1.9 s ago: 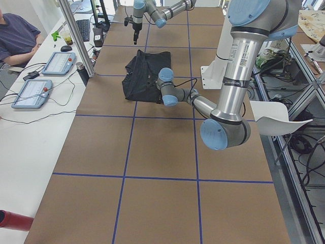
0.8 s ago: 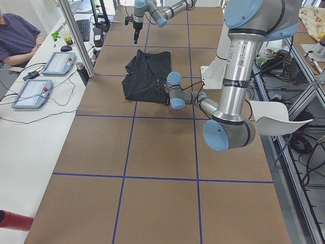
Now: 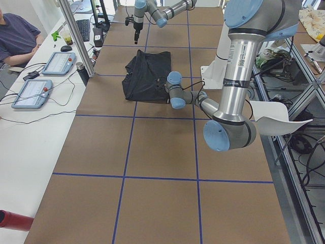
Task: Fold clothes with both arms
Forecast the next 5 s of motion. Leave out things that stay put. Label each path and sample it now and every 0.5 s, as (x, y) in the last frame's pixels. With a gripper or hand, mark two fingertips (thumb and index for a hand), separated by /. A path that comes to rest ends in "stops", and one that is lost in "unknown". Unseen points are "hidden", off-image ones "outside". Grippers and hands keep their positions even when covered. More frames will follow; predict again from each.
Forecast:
black shirt: (147, 77) (145, 85) (143, 92) (139, 94) (134, 97) stops
green-handled stick: (56, 36) (56, 36) (56, 36) (56, 35) (57, 34) (52, 28) (47, 22) (39, 18) (29, 19) (22, 19) (21, 19)
hand in image (person's right) on the left: (38, 45)/(40, 44) (38, 45)/(40, 44) (38, 44)/(41, 44) (46, 41)/(50, 40) (54, 38)/(58, 37) (48, 33)/(52, 34) (41, 29)/(45, 31) (36, 26)/(39, 29) (32, 26)/(37, 27) (29, 24)/(34, 25) (28, 23)/(33, 24)
hand in image (person's left) on the right: (36, 46)/(34, 49) (36, 46)/(34, 49) (35, 45)/(33, 48) (32, 40)/(32, 44) (28, 36)/(31, 39) (28, 29)/(29, 32) (29, 22)/(28, 24) (27, 18)/(24, 18) (21, 17)/(18, 16) (17, 17)/(14, 15) (16, 17)/(12, 16)
robot's left gripper: (167, 100)/(167, 99) (160, 107)/(160, 106) (133, 121)/(133, 121) (107, 121)/(107, 121) (97, 119)/(101, 114) (94, 126)/(103, 117) (100, 131)/(109, 121) stops
robot's right gripper: (136, 44)/(138, 38) (136, 44)/(138, 39) (137, 45)/(138, 39) (137, 46)/(138, 40) (138, 47)/(139, 42) (142, 56)/(142, 50) (152, 68)/(149, 62) (162, 77)/(156, 69) (162, 78)/(157, 73) (161, 78)/(158, 75) (160, 78)/(159, 76)

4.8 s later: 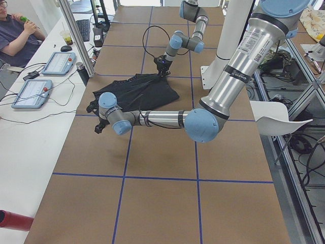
black shirt: (133, 95) (133, 95) (135, 94) (137, 92) (140, 91) stops
hand in image (person's right) on the left: (27, 22)/(31, 22) (30, 24)/(34, 26) (30, 25)/(35, 27) (30, 25)/(35, 27) (30, 25)/(35, 26) (30, 26)/(35, 27) (30, 27)/(35, 28) (30, 28)/(35, 28) (31, 29)/(35, 29) (31, 30)/(35, 31) (31, 31)/(36, 32)
hand in image (person's left) on the right: (16, 17)/(12, 15) (16, 18)/(13, 17) (16, 18)/(12, 17) (15, 18)/(12, 16) (15, 17)/(11, 15) (14, 17)/(10, 15) (16, 19)/(12, 17) (19, 21)/(16, 20) (23, 23)/(21, 21) (29, 23)/(25, 21) (34, 24)/(30, 21)
robot's right gripper: (160, 78)/(158, 76) (159, 76)/(159, 76) (158, 75)/(158, 75) (161, 68)/(161, 68) (165, 67)/(163, 64) (160, 69)/(155, 62) (151, 74)/(146, 66) (148, 77)/(143, 68) (147, 78)/(142, 69) (142, 74)/(137, 66) (137, 68)/(132, 60)

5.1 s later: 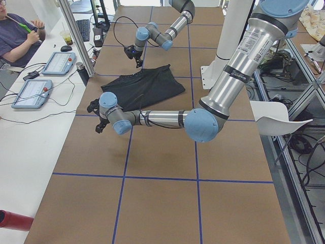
hand in image (person's left) on the right: (35, 24)/(31, 21) (34, 24)/(31, 22) (34, 24)/(31, 23) (31, 23)/(28, 21) (28, 21)/(25, 19) (26, 20)/(22, 18) (23, 20)/(20, 17) (23, 19)/(19, 17) (22, 19)/(19, 17) (22, 19)/(18, 16) (22, 17)/(18, 14)
robot's left gripper: (101, 131)/(110, 121) (101, 131)/(110, 121) (101, 131)/(110, 121) (101, 131)/(111, 121) (101, 131)/(111, 121) (101, 131)/(111, 121) (101, 131)/(111, 121) (102, 128)/(110, 117) (115, 118)/(119, 106) (141, 105)/(141, 92) (167, 96)/(162, 85)
robot's right gripper: (137, 67)/(131, 59) (138, 72)/(133, 64) (141, 79)/(135, 71) (141, 80)/(135, 72) (139, 79)/(134, 72) (135, 75)/(131, 68) (133, 71)/(128, 65) (138, 71)/(135, 63) (149, 70)/(150, 65) (152, 69)/(155, 65) (152, 68)/(156, 64)

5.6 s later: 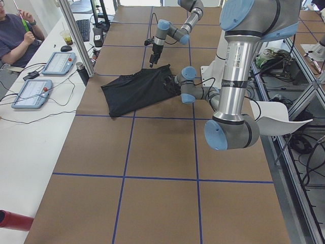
black shirt: (141, 90) (141, 90) (141, 90) (141, 90) (145, 90) (149, 90) stops
hand in image (person's right) on the left: (27, 33)/(31, 33) (27, 33)/(31, 33) (27, 33)/(31, 33) (22, 29)/(27, 29) (22, 27)/(26, 27) (21, 25)/(26, 25) (24, 28)/(28, 29) stops
robot's left gripper: (174, 93)/(166, 84) (180, 92)/(172, 83) (183, 90)/(177, 83) (180, 89)/(178, 86) (181, 85)/(180, 85) (188, 83)/(188, 83) (191, 85)/(191, 85) stops
robot's right gripper: (151, 67)/(155, 64) (151, 67)/(155, 64) (151, 67)/(155, 64) (151, 68)/(155, 65) (152, 67)/(156, 64) (160, 65)/(162, 62) (167, 70)/(169, 66) (170, 73)/(171, 68) (171, 73)/(172, 69) stops

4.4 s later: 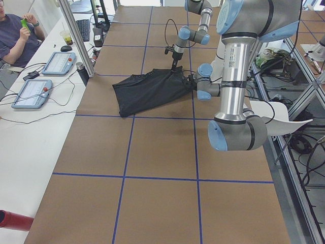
black shirt: (152, 90) (152, 90) (152, 90) (159, 85) (166, 80) (164, 80) (160, 80) (157, 81) (153, 81) (150, 81) (148, 81)
hand in image (person's right) on the left: (23, 28)/(28, 29) (24, 29)/(28, 29) (24, 29)/(28, 30) (23, 29)/(27, 29) (22, 28)/(27, 29) (24, 30)/(28, 31) (25, 31)/(29, 31) (26, 31)/(30, 32) (27, 32)/(31, 32) (29, 34)/(33, 34) (30, 35)/(34, 35)
robot's left gripper: (191, 86)/(191, 86) (191, 86)/(191, 86) (191, 86)/(191, 86) (192, 84)/(192, 83) (196, 75)/(196, 74) (188, 71)/(188, 71) (172, 67)/(172, 67) (157, 72)/(157, 72) (149, 81)/(149, 80) (145, 85)/(145, 85) (140, 88)/(140, 88)
robot's right gripper: (171, 73)/(172, 70) (172, 72)/(172, 71) (173, 70)/(173, 70) (182, 63)/(182, 63) (193, 60)/(193, 60) (189, 57)/(189, 57) (173, 57)/(173, 56) (159, 56)/(159, 56) (148, 62)/(148, 62) (141, 65)/(141, 65) (139, 65)/(139, 64)

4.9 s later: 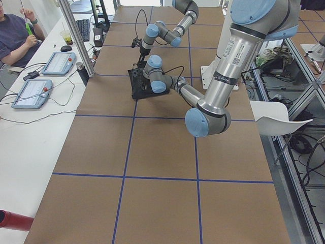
hand in image (person's left) on the right: (24, 14)/(20, 11) (23, 15)/(20, 12) (23, 16)/(19, 14) stops
robot's left gripper: (141, 88)/(141, 88) (137, 88)/(137, 88) (134, 91)/(134, 87) (129, 90)/(130, 79) (129, 90)/(130, 79) (129, 91)/(130, 80) (129, 90)/(130, 79) (129, 90)/(130, 78) (130, 90)/(131, 78) (129, 92)/(131, 81) (123, 101)/(129, 92)
robot's right gripper: (139, 65)/(139, 64) (138, 65)/(138, 64) (137, 66)/(137, 64) (134, 63)/(137, 57) (148, 71)/(150, 64) (149, 72)/(149, 71) (142, 71)/(142, 71) (130, 66)/(130, 66) (122, 61)/(122, 61) (122, 54)/(124, 49) (132, 40)/(132, 32)

